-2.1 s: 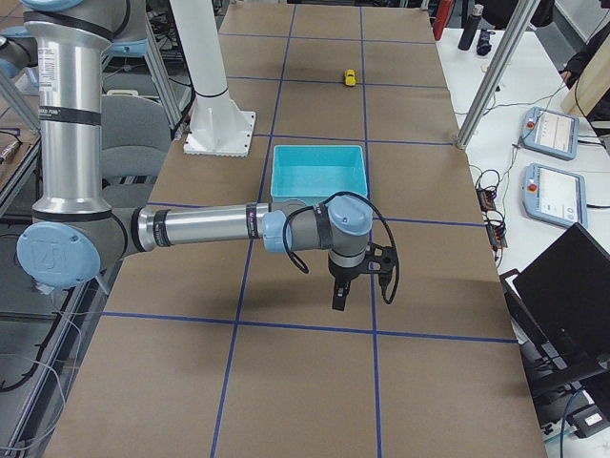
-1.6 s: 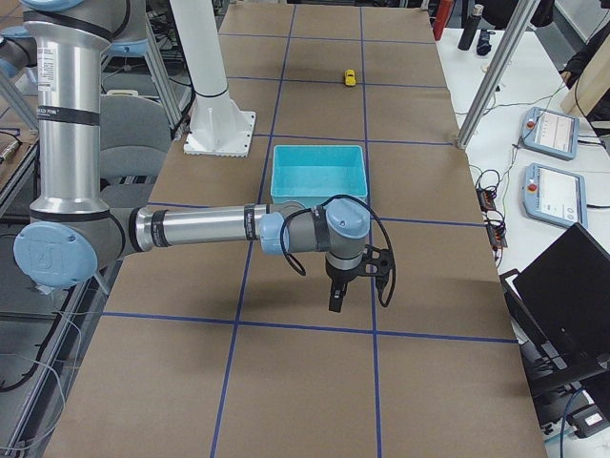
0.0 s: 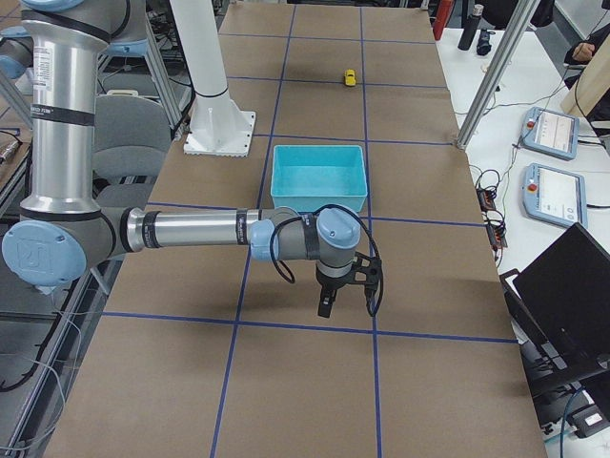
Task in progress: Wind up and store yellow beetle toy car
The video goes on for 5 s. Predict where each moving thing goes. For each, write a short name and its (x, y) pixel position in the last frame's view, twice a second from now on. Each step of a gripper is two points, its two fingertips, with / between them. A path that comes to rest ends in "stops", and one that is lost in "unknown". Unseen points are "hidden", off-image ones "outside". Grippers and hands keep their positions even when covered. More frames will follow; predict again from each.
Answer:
robot's left gripper: outside/(352, 2) (362, 9)/(354, 16) (366, 30)/(354, 38) (361, 54)/(345, 62) (362, 68)/(343, 72) (366, 71)/(348, 71) (362, 74)/(344, 73) (361, 78)/(343, 77) (361, 81)/(343, 79) (360, 82)/(343, 80) (356, 84)/(343, 82)

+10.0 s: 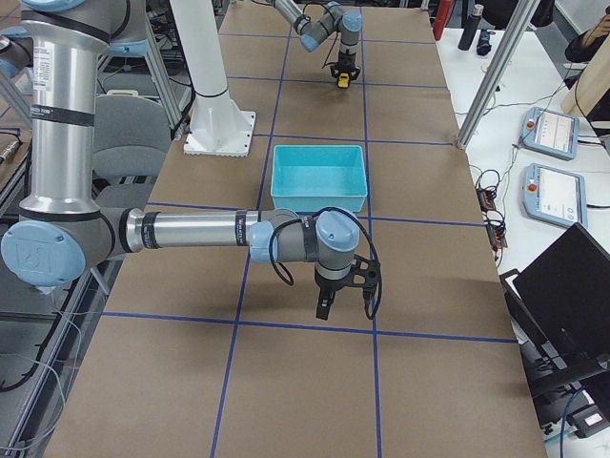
yellow beetle toy car: (343, 80) (342, 78) (342, 76) (341, 74) (340, 72) (340, 71) (340, 70) (340, 69) (340, 69) (336, 85) (329, 117)
robot's left gripper: (348, 87)/(338, 85) (347, 85)/(337, 83) (346, 83)/(337, 81) (346, 81)/(336, 80) (345, 80)/(335, 78) (344, 78)/(335, 76) (344, 77)/(335, 75) (344, 76)/(335, 74) stops

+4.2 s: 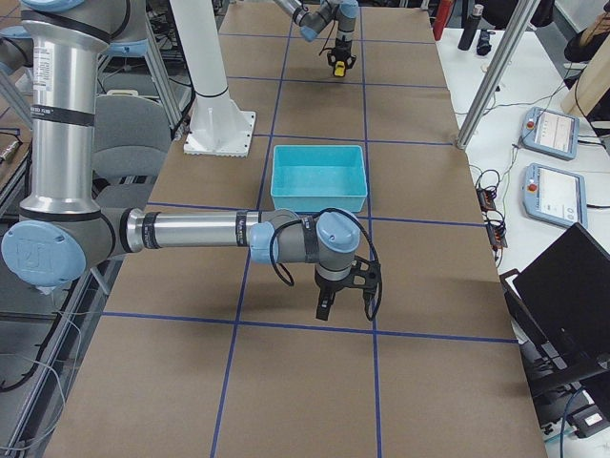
yellow beetle toy car: (339, 69) (332, 101) (325, 133) (321, 150) stops
robot's left gripper: (344, 76)/(334, 74) (348, 75)/(331, 72) (348, 74)/(331, 71) (348, 74)/(331, 71) (357, 62)/(340, 62) (369, 34)/(354, 39) (371, 5)/(362, 13) outside outside outside outside
robot's right gripper: (331, 284)/(323, 315) (331, 284)/(323, 315) (332, 283)/(324, 314) (332, 281)/(324, 312) (339, 268)/(334, 299) (346, 205)/(347, 232) (348, 128)/(360, 148) (330, 113)/(353, 121) (313, 110)/(336, 114) (309, 123)/(332, 124) (314, 137)/(335, 137)

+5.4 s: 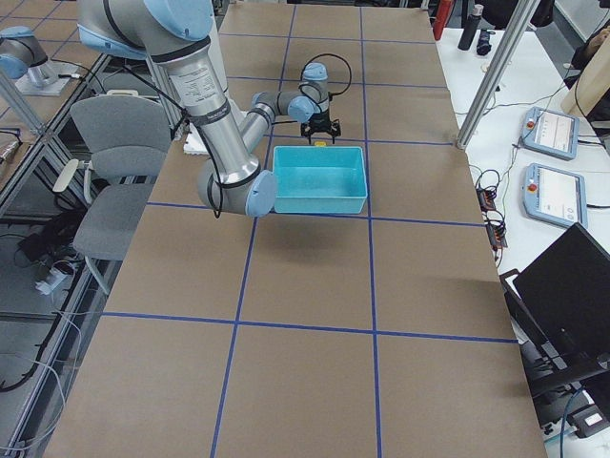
yellow beetle toy car: (320, 149) (319, 145) (317, 142) (316, 139) (328, 114) (330, 130) (327, 159) (325, 171) (323, 183) stops
robot's right gripper: (311, 144)/(333, 143) (309, 148)/(330, 148) (309, 149)/(327, 149) (311, 140)/(322, 140) (321, 108)/(332, 108) (325, 127)/(338, 125) (320, 158)/(333, 157) (321, 180)/(333, 178) (315, 179)/(331, 178) (322, 162)/(347, 161) (365, 160)/(387, 175)

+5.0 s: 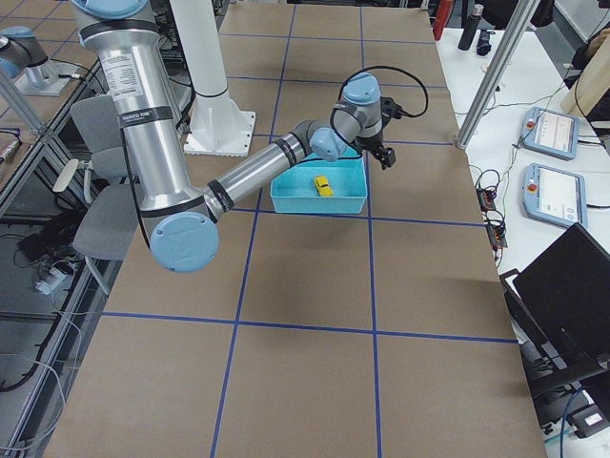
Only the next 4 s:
robot's right gripper: (361, 156)/(384, 170) (365, 230)/(372, 262) (336, 282)/(336, 316) (349, 277)/(347, 310) (350, 278)/(348, 310) (347, 281)/(345, 314) stops

